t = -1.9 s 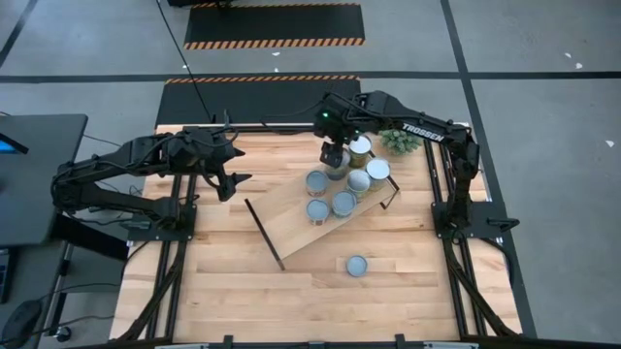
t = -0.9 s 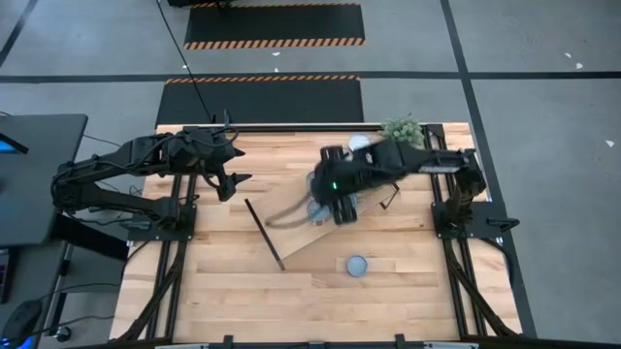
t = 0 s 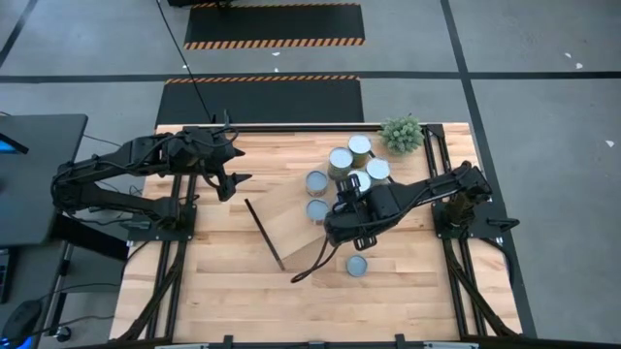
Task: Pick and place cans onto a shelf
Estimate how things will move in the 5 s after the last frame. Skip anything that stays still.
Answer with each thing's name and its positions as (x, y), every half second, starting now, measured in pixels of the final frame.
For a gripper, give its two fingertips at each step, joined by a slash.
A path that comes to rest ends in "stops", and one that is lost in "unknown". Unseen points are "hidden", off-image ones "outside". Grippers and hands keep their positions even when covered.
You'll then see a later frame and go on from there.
short silver can: (356, 266) (356, 266) (356, 266) (356, 266) (356, 266) hidden hidden (356, 266) (355, 264) (352, 263) (342, 261)
robot's right gripper: (347, 218)/(342, 201) (345, 211)/(340, 195) (339, 211)/(335, 194) (326, 224)/(319, 209) (320, 224)/(313, 208) (350, 267)/(343, 250) (364, 280)/(363, 262) (367, 277)/(365, 252) (358, 273)/(355, 248) (350, 268)/(348, 251) (345, 272)/(341, 254)

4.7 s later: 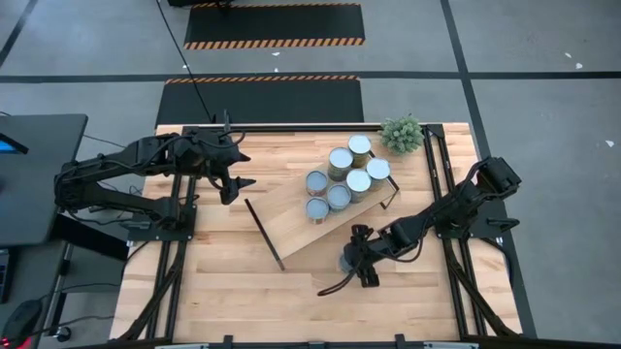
short silver can: (350, 263) (336, 259) (321, 256) (313, 243) (305, 231) (300, 223) stops
robot's right gripper: (349, 270)/(347, 253) (341, 275)/(337, 256) (324, 266)/(319, 244) (299, 248)/(295, 226) (296, 232)/(292, 211) (303, 235)/(297, 213) (299, 231)/(294, 207) (330, 233)/(323, 208) (348, 219)/(341, 195) (350, 210)/(344, 187) (344, 209)/(344, 183)

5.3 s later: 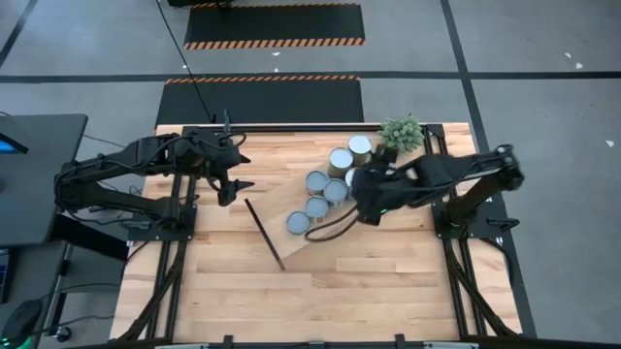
robot's left gripper: (251, 162)/(254, 183) (245, 167)/(249, 180) (232, 164)/(234, 169) (227, 168)/(227, 168) (227, 170)/(227, 170) (236, 173)/(236, 173) (237, 172)/(237, 172) (240, 178)/(240, 179) stops
robot's right gripper: (352, 195)/(359, 169) (365, 174)/(373, 158) (390, 154)/(391, 153) (399, 156)/(399, 156) (407, 158)/(407, 158) (400, 164)/(400, 164) (393, 167)/(393, 167) (389, 172)/(390, 170) stops

